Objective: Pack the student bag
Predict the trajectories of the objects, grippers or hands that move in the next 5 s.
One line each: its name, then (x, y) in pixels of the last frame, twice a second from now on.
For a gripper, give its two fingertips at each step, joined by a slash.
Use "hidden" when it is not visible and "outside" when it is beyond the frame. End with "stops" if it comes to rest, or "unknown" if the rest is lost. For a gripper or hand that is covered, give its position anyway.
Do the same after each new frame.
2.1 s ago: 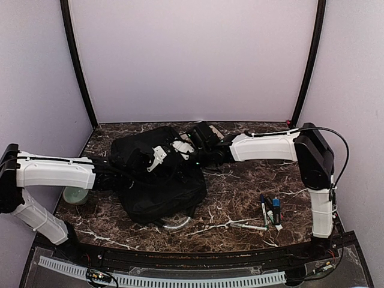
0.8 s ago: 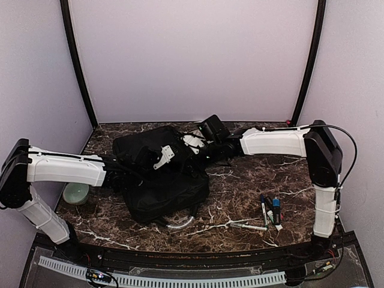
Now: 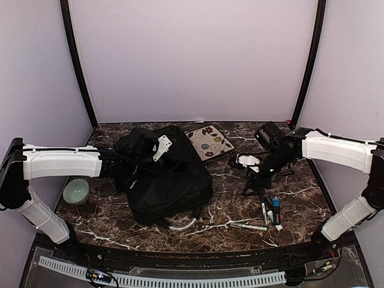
white marker with green tip: (248, 226) (248, 226) (249, 226) (251, 220) (246, 216) (241, 215) (241, 214) (223, 203) (203, 175) hidden hidden
left gripper: (167, 164)/(170, 160) (167, 164)/(170, 160) (167, 164)/(170, 160) (167, 164)/(170, 160) (167, 164)/(170, 160) (167, 164)/(170, 160) (167, 164)/(170, 160) (166, 163)/(169, 159) (159, 158)/(162, 155) (155, 157)/(158, 153) (154, 156)/(157, 152)
right gripper: (244, 194)/(259, 194) (253, 222)/(269, 224) (248, 227)/(259, 228) (248, 220)/(256, 222) (241, 218)/(250, 220) (236, 217)/(245, 218) (238, 218)/(246, 218) (227, 204)/(231, 206) (207, 178)/(212, 181) (183, 181)/(187, 184) (166, 171)/(170, 174)

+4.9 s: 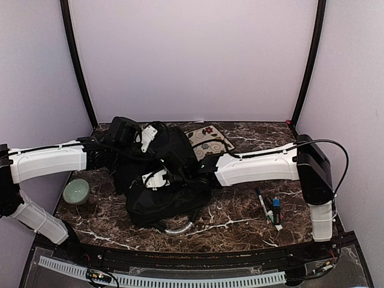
white pen with blue cap: (262, 203) (262, 203) (262, 203) (262, 203) (262, 203) (259, 202) (252, 202) (250, 201) (246, 195) (244, 187) (231, 169)
black highlighter with blue cap: (277, 211) (277, 211) (277, 211) (277, 211) (277, 211) (267, 212) (246, 213) stops
white and green glue stick: (275, 220) (275, 220) (275, 220) (275, 220) (275, 220) (271, 222) (263, 225) stops
right gripper: (167, 171)/(170, 175) (163, 166)/(167, 170) (204, 190)/(210, 194) (250, 199)/(259, 203) (286, 206)/(296, 208) (274, 207)/(284, 209) (259, 200)/(269, 203) (249, 200)/(257, 203) (246, 194)/(251, 196) (246, 187)/(250, 189) (235, 170)/(239, 173)

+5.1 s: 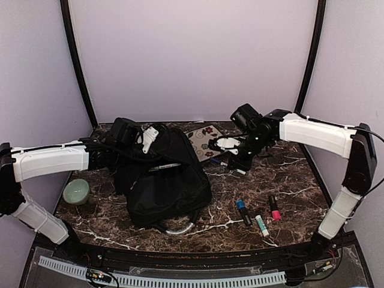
white pen with blue cap: (229, 166) (196, 180) hidden hidden hidden hidden hidden hidden hidden hidden hidden
right gripper: (233, 167)/(238, 170) (208, 182)/(212, 185) (179, 184)/(183, 187) (163, 170)/(167, 174) (165, 175)/(169, 179) (167, 179)/(172, 184) (178, 190)/(184, 195) (215, 205)/(225, 208) (259, 193)/(273, 195) (277, 200)/(288, 203) (274, 204)/(283, 206)

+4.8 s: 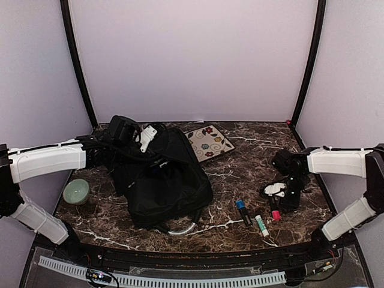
black highlighter with pink cap: (274, 208) (271, 208) (271, 208) (271, 207) (274, 204) (268, 198) (238, 171) hidden hidden hidden hidden
right gripper: (279, 209)/(289, 211) (263, 192)/(270, 195) (261, 185)/(271, 188) (264, 204)/(277, 207) (270, 205)/(277, 204) (266, 198)/(272, 198) (239, 172)/(244, 173) (206, 176)/(211, 178) (178, 184)/(182, 186) (165, 172)/(170, 176) (163, 168)/(168, 172)

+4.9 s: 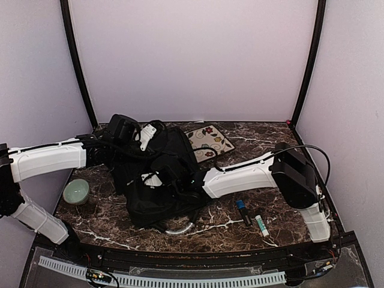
white and green glue stick: (262, 226) (262, 226) (262, 226) (262, 226) (273, 226) (285, 226) (300, 218) (319, 204) (323, 201) (322, 203) (321, 204)
right gripper: (160, 166)/(166, 170) (184, 188)/(191, 194) (231, 192)/(243, 195) (253, 215)/(265, 216) (263, 216)/(275, 217) (272, 217)/(284, 217) (291, 213)/(301, 212) (317, 205)/(324, 203) (320, 205)/(327, 204) (316, 203)/(324, 205) (310, 203)/(318, 204)

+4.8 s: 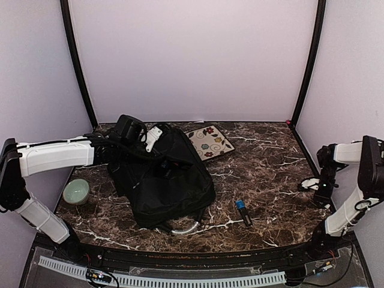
white and green glue stick: (321, 203) (320, 204) (319, 205) (319, 205) (319, 204) (319, 203) (295, 184) (240, 175) hidden hidden hidden
right gripper: (314, 203)/(322, 205) (300, 202)/(308, 204) (295, 189)/(307, 193) (313, 198)/(323, 201) (319, 204)/(326, 203) (319, 205)/(325, 202) (298, 188)/(304, 185) (249, 179)/(253, 176) (198, 190)/(201, 187) (179, 178)/(183, 175) (168, 170)/(171, 166)

